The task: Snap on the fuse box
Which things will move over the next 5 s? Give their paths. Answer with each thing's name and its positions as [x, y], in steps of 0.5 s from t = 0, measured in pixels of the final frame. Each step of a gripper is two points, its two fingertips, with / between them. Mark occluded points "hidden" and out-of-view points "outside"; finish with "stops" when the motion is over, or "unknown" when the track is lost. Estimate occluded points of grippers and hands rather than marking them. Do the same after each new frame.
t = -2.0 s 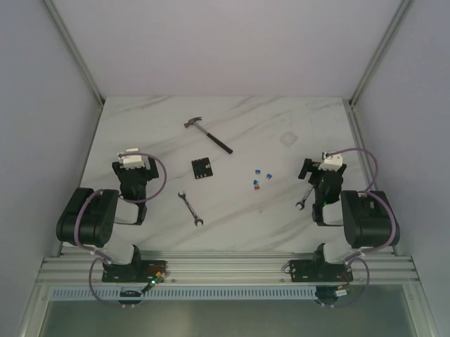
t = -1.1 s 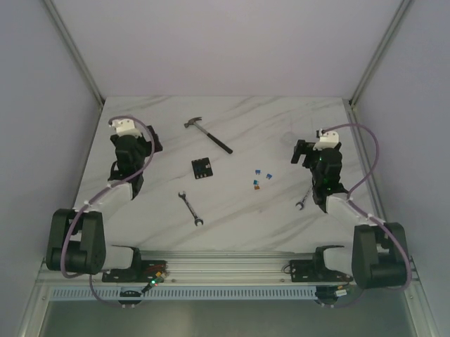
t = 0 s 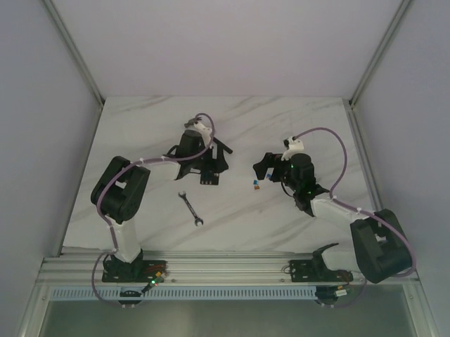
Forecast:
black fuse box: [210, 176] [224, 193] [224, 192] [225, 193] [230, 193] stops
robot's left gripper: [213, 164]/[228, 168] [225, 178]/[238, 185] [208, 183]/[225, 185] [216, 193]/[232, 195] [219, 199]/[236, 200] [209, 197]/[226, 197] [205, 198]/[223, 198] stops
robot's right gripper: [254, 165]/[274, 164] [250, 171]/[269, 168] [241, 182]/[259, 178] [252, 186]/[271, 184] [253, 183]/[269, 182] [248, 180]/[258, 176] [248, 186]/[256, 181] [250, 187]/[258, 183] [250, 185]/[256, 181] stops

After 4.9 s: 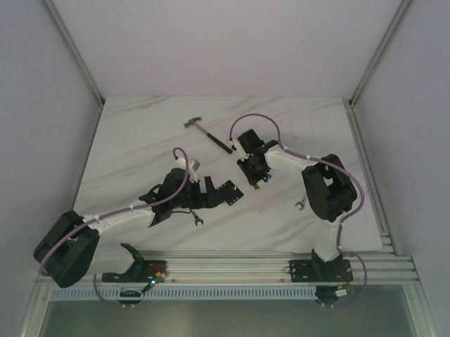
light blue blade fuse: hidden [255, 184] [254, 185] hidden hidden hidden hidden [221, 168] [223, 177] [228, 182] hidden
robot's left gripper: [205, 200]/[223, 200] [206, 199]/[223, 199] [208, 195]/[225, 195] [211, 181]/[226, 182] [222, 177]/[229, 178] [224, 174]/[227, 175] [227, 174]/[227, 174] [221, 171]/[221, 171] [222, 179]/[222, 179] [227, 184]/[227, 184] [230, 186]/[230, 186]
robot's right gripper: [251, 184]/[255, 182] [251, 184]/[255, 182] [249, 182]/[253, 181] [238, 169]/[243, 169] [227, 168]/[231, 168] [226, 169]/[230, 169] [226, 169]/[230, 170] [232, 164]/[242, 160] [231, 176]/[236, 166] [229, 184]/[230, 178] [229, 184]/[229, 182]

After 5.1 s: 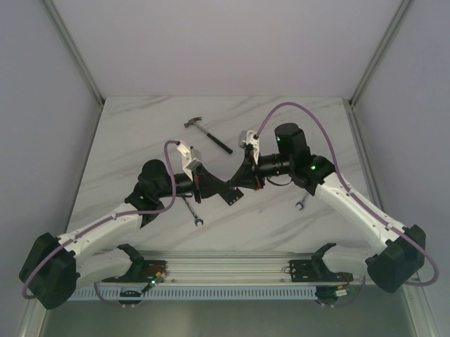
robot's left gripper: [230, 186]/[230, 186] [231, 185]/[231, 185] [218, 177]/[226, 187] [206, 184]/[221, 186] [208, 190]/[221, 187] [212, 192]/[220, 189] [214, 191]/[220, 189] stops
robot's right gripper: [229, 184]/[229, 182] [230, 184]/[230, 184] [232, 179]/[232, 179] [237, 182]/[237, 182] [235, 187]/[235, 187] stops

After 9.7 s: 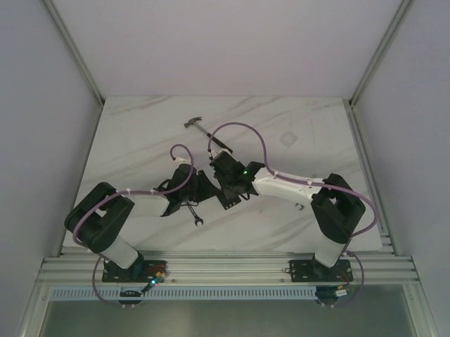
robot's left gripper: [214, 194]/[219, 191] [213, 195]/[220, 193] [214, 196]/[220, 194] [215, 196]/[221, 194] [216, 201]/[222, 198] [203, 194]/[218, 189] [195, 194]/[213, 188] [194, 195]/[211, 189] [194, 195]/[211, 188] [196, 193]/[212, 187] [206, 184]/[216, 179]
robot's right gripper: [228, 193]/[232, 191] [229, 195]/[231, 194] [230, 195]/[230, 195] [230, 195]/[230, 195] [227, 192]/[229, 191] [251, 189]/[262, 186] [252, 189]/[261, 186] [251, 190]/[259, 188] [254, 189]/[258, 188] [244, 189]/[249, 187] [221, 185]/[225, 181]

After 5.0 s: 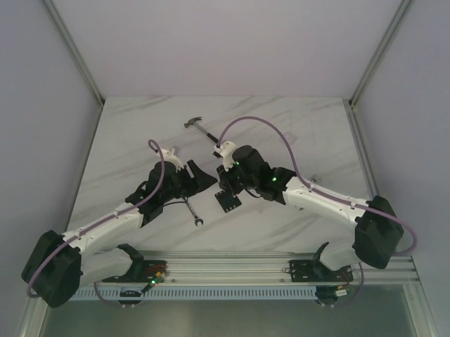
orange blade fuse: hidden hidden hidden hidden [207, 181] [205, 175] [206, 172] [207, 171] [208, 173] hidden hidden
robot's left gripper: [206, 184]/[216, 179] [208, 181]/[214, 178] [211, 180]/[214, 179] [212, 178]/[212, 178] [205, 175]/[205, 175] [204, 170]/[204, 170] [204, 166]/[204, 166] [205, 166]/[205, 166] [201, 173]/[201, 171] [192, 188]/[201, 181] [191, 199]/[205, 190]
robot's right gripper: [220, 185]/[224, 182] [215, 186]/[218, 182] [212, 185]/[216, 181] [212, 184]/[215, 180] [215, 182]/[222, 177] [209, 172]/[213, 170] [207, 171]/[209, 170] [208, 170]/[208, 170] [208, 175]/[209, 175] [216, 178]/[217, 178] [221, 186]/[222, 186]

